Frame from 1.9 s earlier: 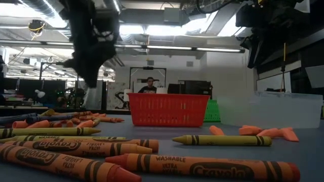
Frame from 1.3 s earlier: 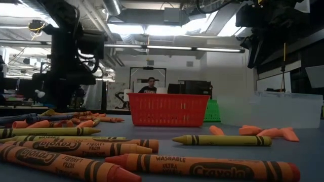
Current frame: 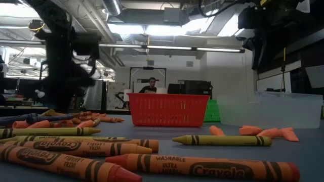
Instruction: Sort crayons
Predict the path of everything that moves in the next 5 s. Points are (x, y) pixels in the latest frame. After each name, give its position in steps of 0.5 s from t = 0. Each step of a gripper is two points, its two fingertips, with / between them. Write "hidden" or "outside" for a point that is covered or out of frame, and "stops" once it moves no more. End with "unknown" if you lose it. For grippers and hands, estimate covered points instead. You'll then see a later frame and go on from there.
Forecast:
blue crayon: (64, 114) (114, 81) (157, 53) (186, 51) (201, 69) hidden hidden hidden hidden hidden hidden
robot's left gripper: (66, 113)/(67, 113) (121, 80)/(122, 79) (160, 50)/(160, 49) (193, 53)/(193, 52) (201, 72)/(203, 71) (200, 76)/(203, 74) stops
robot's right gripper: (261, 68)/(255, 70) (256, 72)/(252, 72) (253, 74)/(249, 73) (239, 75)/(239, 75) (238, 75)/(239, 75) (230, 85)/(232, 86) (234, 101)/(235, 101) (229, 111)/(230, 111) (226, 117)/(227, 116) (228, 122)/(230, 121) (230, 122)/(230, 122)

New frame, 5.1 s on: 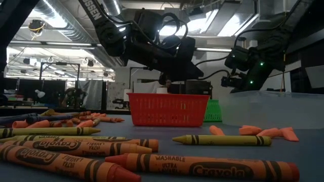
red-orange crayon: hidden hidden hidden (204, 80) (185, 80) (186, 82) hidden hidden hidden hidden hidden
robot's right gripper: (230, 122)/(230, 122) (236, 112)/(237, 112) (227, 94)/(227, 94) (204, 77)/(204, 77) (187, 79)/(187, 79) (188, 85)/(189, 85) (191, 87)/(194, 86) (225, 91)/(227, 90) (240, 105)/(241, 104) (233, 109)/(235, 109) (224, 104)/(225, 106)

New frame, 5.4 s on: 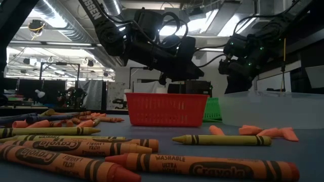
orange crayon: hidden hidden hidden hidden hidden hidden hidden hidden hidden (270, 70) (280, 78)
robot's left gripper: (200, 76)/(203, 74) (200, 76)/(203, 74) (200, 76)/(203, 74) (200, 76)/(203, 74) (200, 76)/(203, 74) (200, 76)/(203, 74) (200, 76)/(203, 74) (200, 76)/(203, 74) (200, 76)/(204, 74) (211, 65)/(215, 62) (226, 51)/(229, 46)
robot's right gripper: (222, 102)/(223, 104) (223, 104)/(223, 105) (221, 106)/(222, 106) (217, 119)/(218, 119) (218, 122)/(219, 122) (219, 122)/(220, 122) (229, 113)/(229, 113) (242, 91)/(243, 91) (250, 60)/(249, 61) (275, 74)/(274, 75) (277, 82)/(275, 83)

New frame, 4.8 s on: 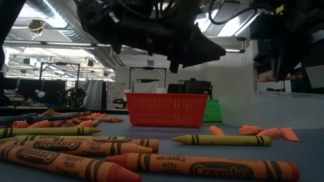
red-orange crayon: (65, 164) (65, 164) (65, 164) (65, 164) (68, 162) (73, 158) (73, 157) (93, 142) (147, 82) (175, 80) (191, 75)
red-orange crayon: (204, 167) (204, 167) (204, 167) (204, 167) (204, 166) (206, 164) (206, 163) (214, 165) (228, 167) (231, 169) (232, 171)
orange crayon: (78, 148) (78, 148) (78, 148) (78, 148) (79, 147) (82, 143) (84, 142) stops
orange crayon: (96, 145) (96, 145) (96, 145) (96, 145) (97, 144) (101, 140) (105, 135) stops
yellow crayon: (63, 141) (63, 141) (63, 141) (63, 141) (64, 140) (72, 137) (84, 133) stops
robot's left gripper: (221, 55)/(225, 51) (228, 53)/(231, 46) (188, 67)/(182, 52) (95, 98)/(61, 82) (62, 150)/(29, 154) (72, 156)/(49, 162) (71, 156)/(57, 161) (81, 149)/(79, 149) (155, 64)/(155, 64) (189, 77)/(189, 77) (191, 73)/(191, 73)
robot's right gripper: (279, 80)/(277, 80) (276, 88)/(275, 88) (277, 90)/(275, 91) (279, 89)/(270, 92) (279, 89)/(270, 92) (279, 89)/(270, 92) (279, 89)/(270, 92) (279, 89)/(270, 92) (279, 89)/(270, 92) (279, 89)/(270, 92) (276, 87)/(267, 90)

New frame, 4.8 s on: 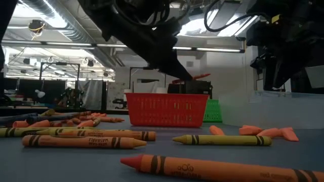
red-orange crayon: (191, 78) (187, 71) (176, 73) (175, 83) (174, 83) hidden hidden hidden hidden hidden hidden
robot's left gripper: (190, 77)/(190, 77) (186, 70)/(186, 70) (177, 72)/(177, 72) (174, 83)/(174, 83) (174, 84)/(174, 84) (173, 85)/(174, 85) (173, 85)/(173, 85) (173, 85)/(173, 85) (173, 85)/(174, 85) (181, 76)/(182, 76) (206, 52)/(206, 49)
robot's right gripper: (276, 87)/(267, 90) (272, 88)/(264, 91) (266, 87)/(259, 89) (262, 85)/(255, 87) stops

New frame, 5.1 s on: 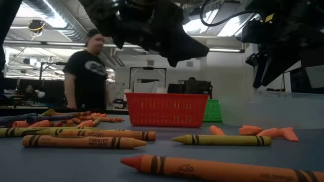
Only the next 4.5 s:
orange crayon: (84, 142) (84, 142) (85, 142) (85, 142) (86, 143) (92, 144) (134, 112) (205, 64) (232, 52) (244, 62)
robot's left gripper: (208, 53)/(208, 50) (177, 71)/(174, 65) (106, 87)/(96, 80) (79, 114)/(68, 113) (67, 150)/(54, 153) (72, 153)/(68, 154) (100, 132)/(99, 132) (200, 63)/(200, 63) (227, 46)/(228, 46) (240, 66)/(240, 65)
robot's right gripper: (263, 85)/(256, 87) (262, 85)/(256, 87) (262, 85)/(256, 87) (262, 85)/(256, 87) (263, 85)/(256, 87) (272, 80)/(263, 83) (278, 57)/(268, 63) (278, 56)/(268, 62) (277, 56)/(267, 61) (286, 51)/(273, 58)

